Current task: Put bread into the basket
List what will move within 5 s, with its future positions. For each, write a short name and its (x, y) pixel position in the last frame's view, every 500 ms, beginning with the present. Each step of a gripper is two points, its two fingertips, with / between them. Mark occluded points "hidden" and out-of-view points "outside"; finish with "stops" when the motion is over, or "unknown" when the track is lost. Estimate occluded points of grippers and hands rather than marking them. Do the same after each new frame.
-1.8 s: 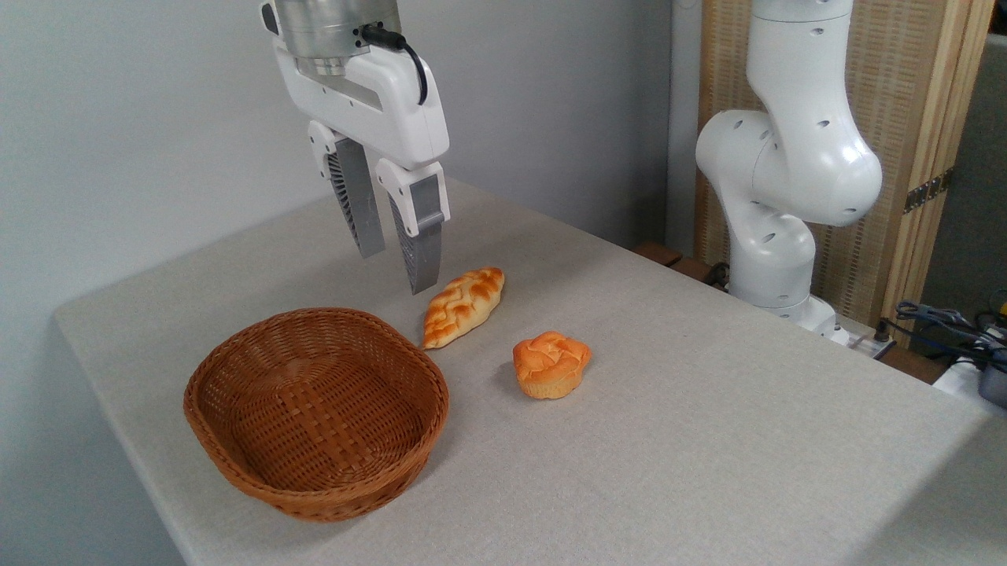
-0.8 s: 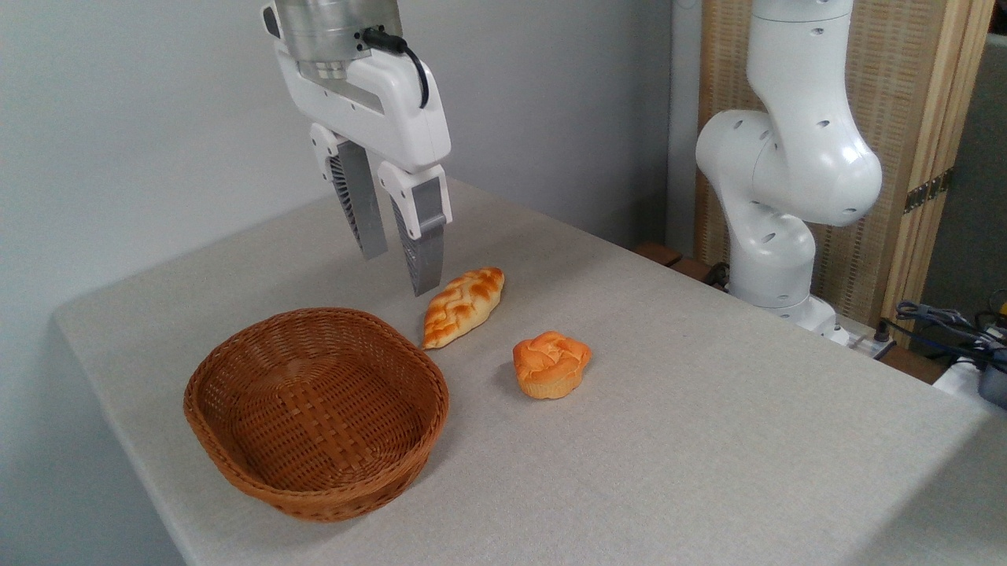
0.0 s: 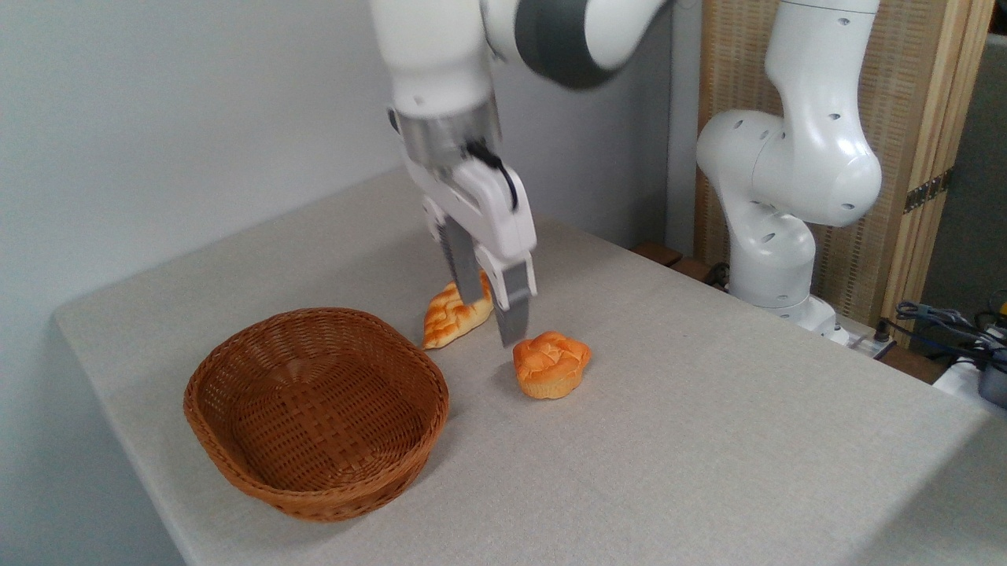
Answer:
round orange bread roll: (551, 365) (551, 365) (546, 347) (547, 348) (547, 349) (529, 343) (498, 332) (467, 321) (389, 323) (333, 355) (317, 395)
white gripper with gray fingers: (472, 302)/(514, 341) (521, 340)/(555, 376) (538, 349)/(574, 384) (539, 349)/(574, 382) (541, 349)/(574, 381) (525, 342)/(557, 374) (497, 331)/(528, 364) (470, 320)/(500, 354) (390, 321)/(419, 357) (331, 352)/(365, 389) (317, 374)/(357, 416)

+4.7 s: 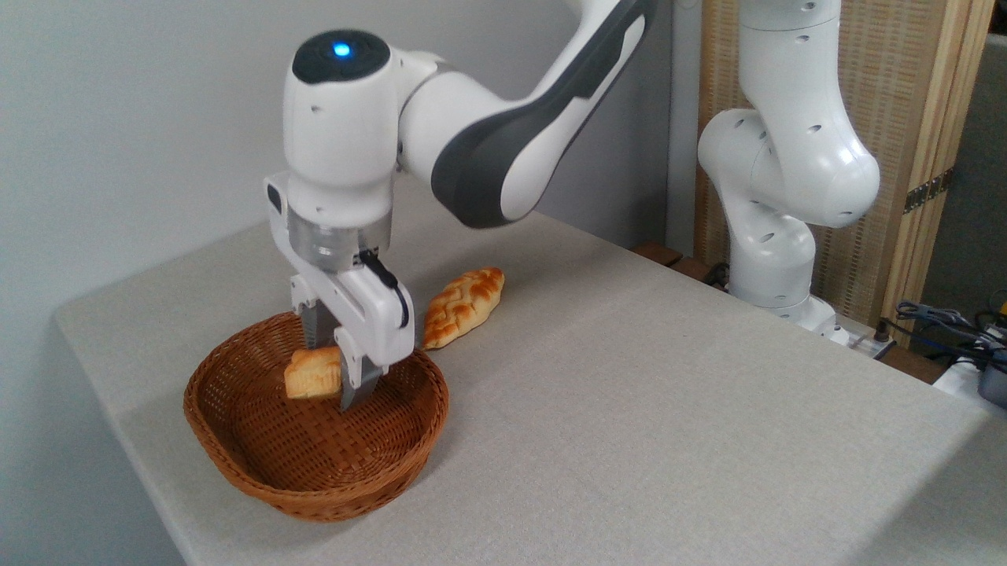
round orange bread roll: (323, 373) (314, 410) (305, 448) stops
white gripper with gray fingers: (319, 368)/(356, 406) (315, 378)/(357, 423) (312, 388)/(359, 440) (302, 376)/(354, 431) (346, 299)/(401, 354) (400, 255)/(452, 300) (384, 274)/(436, 316) (377, 267)/(428, 307) (374, 265)/(425, 302) (385, 277)/(443, 313) (389, 281)/(449, 317)

